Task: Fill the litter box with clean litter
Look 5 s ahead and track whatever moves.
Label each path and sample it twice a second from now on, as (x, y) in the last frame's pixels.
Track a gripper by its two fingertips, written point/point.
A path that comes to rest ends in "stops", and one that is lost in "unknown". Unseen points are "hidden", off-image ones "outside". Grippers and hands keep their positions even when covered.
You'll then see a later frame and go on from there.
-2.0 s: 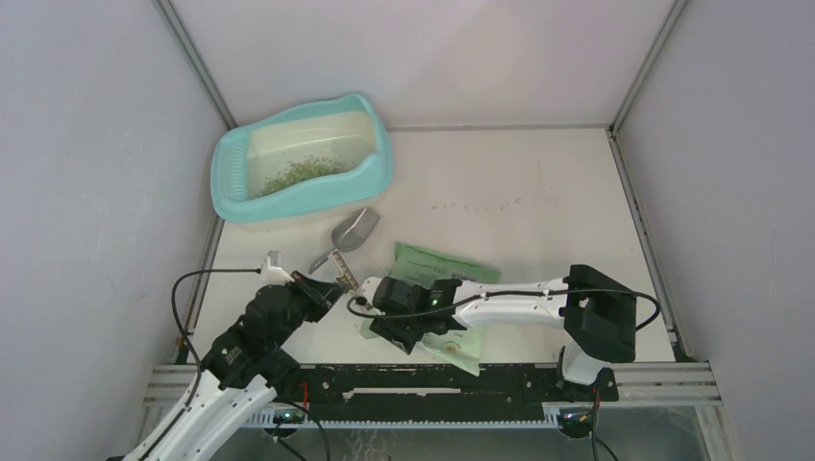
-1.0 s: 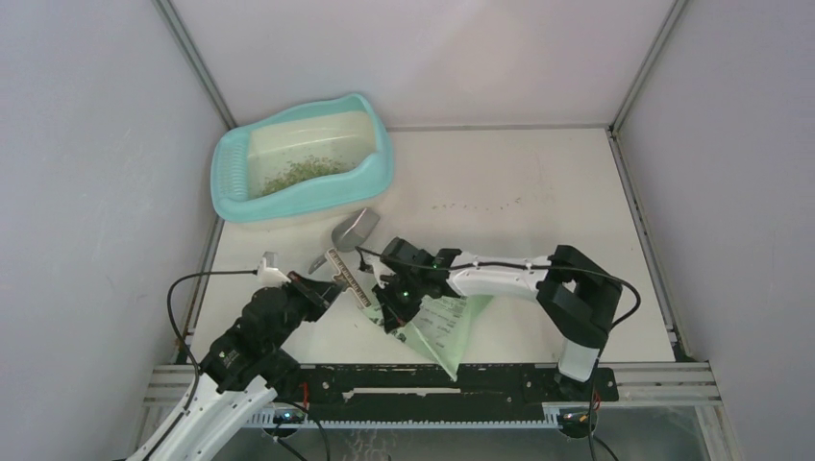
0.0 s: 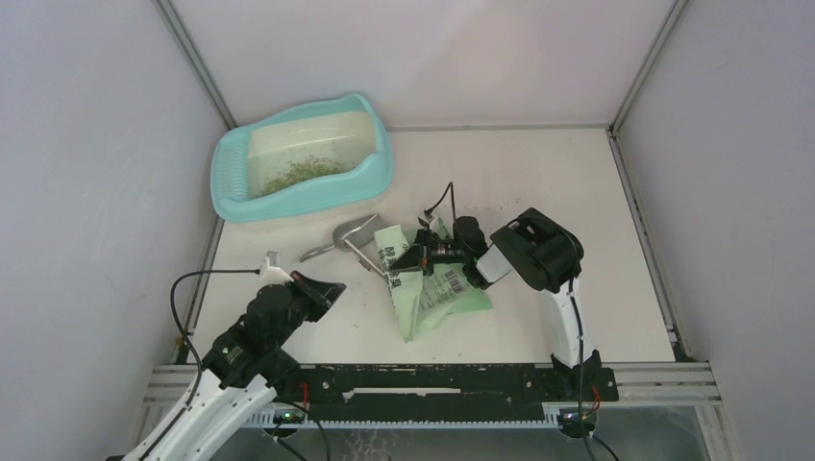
green litter bag: (430, 280) (425, 281) (420, 283) (430, 276) (442, 268) (448, 265) (455, 264) (461, 264) stops
robot's left gripper: (343, 285)/(343, 285) (333, 289)/(340, 282) (337, 287)/(345, 279) (341, 283)/(349, 276) (354, 280)/(361, 274) (332, 277)/(340, 269) (331, 286)/(339, 279) (335, 285)/(341, 278) (345, 286)/(352, 280) (385, 290)/(394, 285) (429, 276)/(433, 275)
robot's right gripper: (389, 266)/(389, 266) (407, 248)/(413, 249) (419, 274)/(426, 274) (455, 257)/(460, 259) (439, 260)/(453, 259) (374, 265)/(385, 259) (385, 275)/(395, 269) (424, 268)/(435, 264) (433, 277)/(444, 274) (439, 272)/(446, 271) (443, 271)/(450, 270)

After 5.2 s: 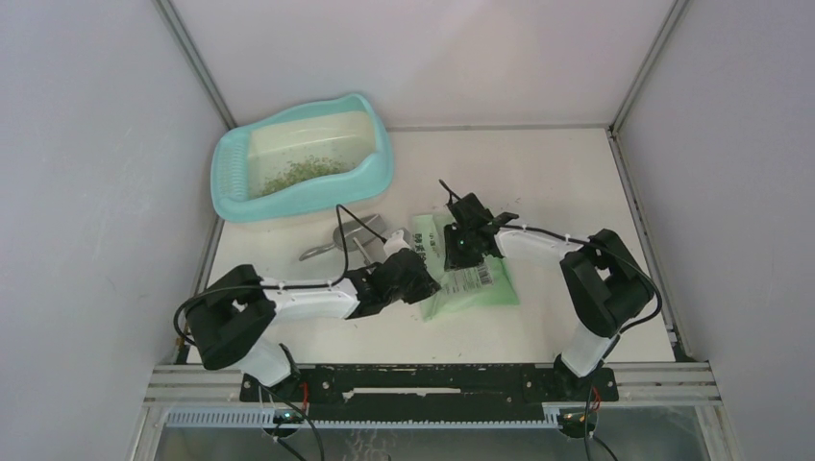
long bag clip: (369, 261) (369, 261) (369, 261) hidden (369, 261) (369, 261) (369, 261) (374, 259) (379, 252) stops
robot's left gripper: (437, 286)/(438, 286) (441, 290)/(441, 290) (442, 289)/(442, 289) (422, 265)/(424, 265) (359, 268)/(361, 266) (342, 276)/(348, 271) (341, 276)/(347, 270) (341, 276)/(347, 270) (349, 271)/(358, 262) (364, 256)/(369, 248) (367, 255)/(370, 249)
robot's right gripper: (447, 267)/(454, 267) (435, 244)/(442, 243) (425, 242)/(431, 241) (426, 244)/(435, 243) (389, 263)/(399, 258) (371, 271)/(381, 264) (367, 265)/(376, 259) (373, 262)/(374, 262) (377, 250)/(378, 250) stops

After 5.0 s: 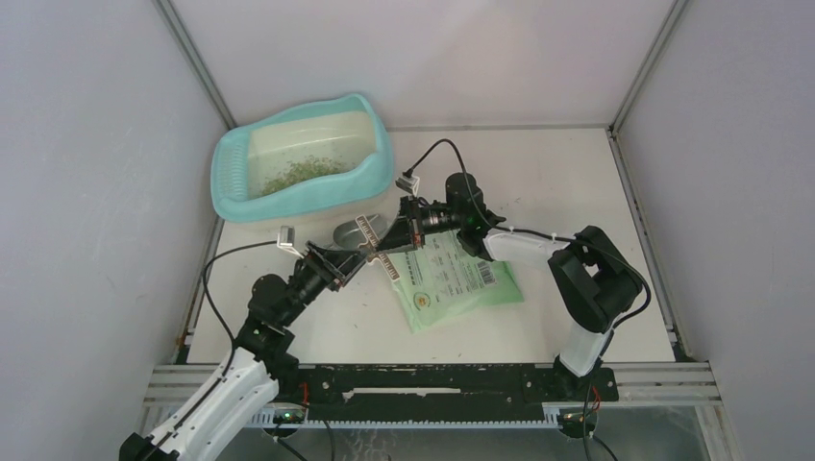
robot's right gripper: (373, 251)/(374, 251) (373, 252)/(373, 252) (372, 252)/(373, 253) (377, 253)/(379, 255) (376, 253)/(376, 253) (375, 254)/(375, 254) (379, 254)/(379, 254) (379, 254)/(379, 254) (378, 259)/(379, 262) (377, 264)/(377, 264) (377, 267)/(377, 267)

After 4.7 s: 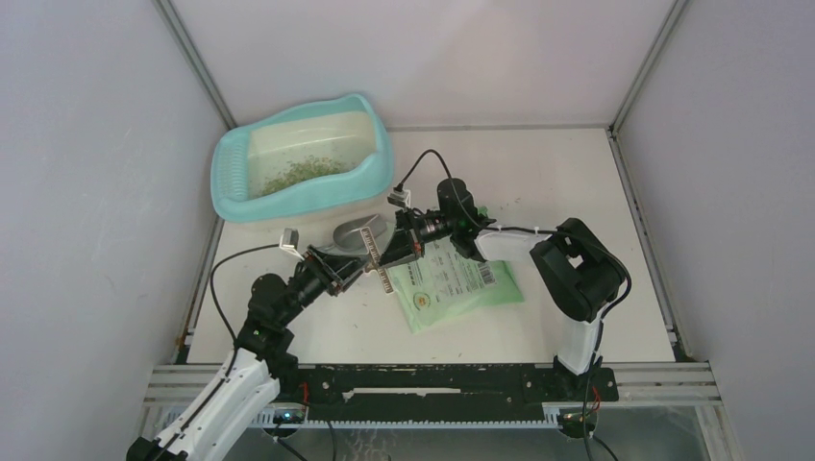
long bag clip: (376, 260) (373, 260) (368, 261) (361, 265) (353, 272) (346, 278) (346, 278) (345, 279) (348, 276) (352, 273) (366, 273)
robot's left gripper: (369, 261)/(370, 257) (368, 260)/(368, 258) (367, 263)/(368, 261) (350, 269)/(352, 266) (337, 280)/(339, 277) (335, 280)/(337, 277) (334, 280)/(337, 277) (334, 281)/(336, 278) (339, 277)/(341, 274) (340, 274)/(343, 271) (343, 269)/(345, 266)
robot's right gripper: (377, 266)/(377, 266) (377, 267)/(377, 267) (388, 254)/(392, 258) (397, 279)/(414, 274) (390, 272)/(413, 261) (389, 275)/(412, 263) (383, 282)/(406, 268) (397, 278)/(413, 270) (426, 265)/(445, 259) (438, 274)/(456, 268) (453, 275)/(457, 274)

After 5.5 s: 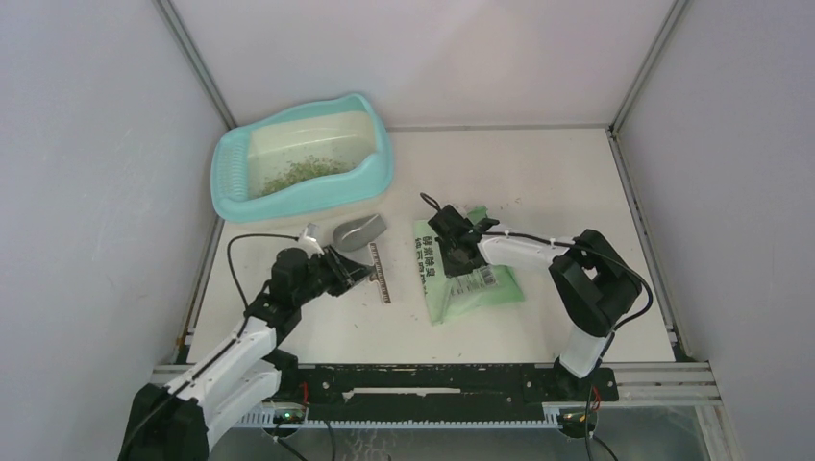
long bag clip: (379, 273) (397, 271) (415, 270) (414, 273) (410, 279) (405, 280) (399, 280) (403, 279) (419, 276) (428, 276) (429, 276)
robot's left gripper: (370, 272)/(372, 270) (389, 276)/(392, 274) (408, 268)/(410, 266) (406, 272)/(409, 270) (402, 275)/(405, 274) (399, 279)/(401, 277) (393, 279)/(395, 277) (390, 275)/(392, 273) (405, 270)/(407, 268) (419, 274)/(421, 272) (422, 272)/(424, 270)
robot's right gripper: (452, 273)/(455, 272) (450, 273)/(452, 273) (450, 273)/(451, 273) (446, 272)/(447, 272) (445, 272)/(445, 272) (441, 271)/(441, 271) (439, 270)/(439, 270) (438, 271)/(439, 271) (440, 282)/(443, 282) (446, 304)/(467, 303) (432, 321)/(458, 327)

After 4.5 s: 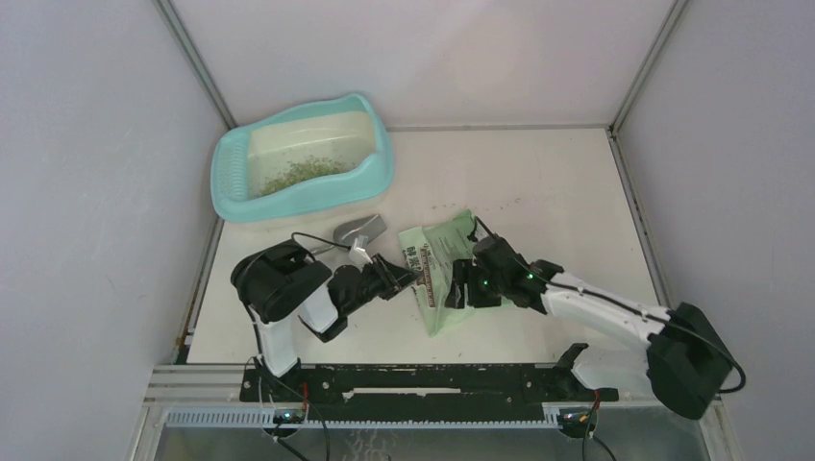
green litter bag: (455, 271) (455, 271) (455, 271) (456, 270) (458, 268) (474, 257) (478, 247) (468, 244) (457, 243) (457, 237) (456, 231)
long bag clip: (428, 276) (429, 276) (429, 276) (427, 272) (423, 263) (412, 264) (412, 266) (414, 259) (415, 254) (414, 277) (413, 301)
robot's left gripper: (419, 274)/(421, 272) (422, 272)/(424, 270) (422, 273)/(424, 271) (422, 273)/(424, 272) (416, 265)/(418, 263) (401, 263)/(402, 261) (403, 266)/(404, 264) (408, 253)/(409, 251) (407, 252)/(408, 250) (415, 281)/(415, 280) (405, 299)/(405, 296)
robot's right gripper: (446, 305)/(468, 303) (432, 321)/(458, 327) (430, 329)/(452, 338) (436, 318)/(448, 328) (440, 323)/(440, 323) (470, 307)/(470, 307) (465, 288)/(465, 288) (452, 275)/(452, 275) (442, 271)/(442, 271) (446, 258)/(446, 258) (447, 247)/(447, 247)

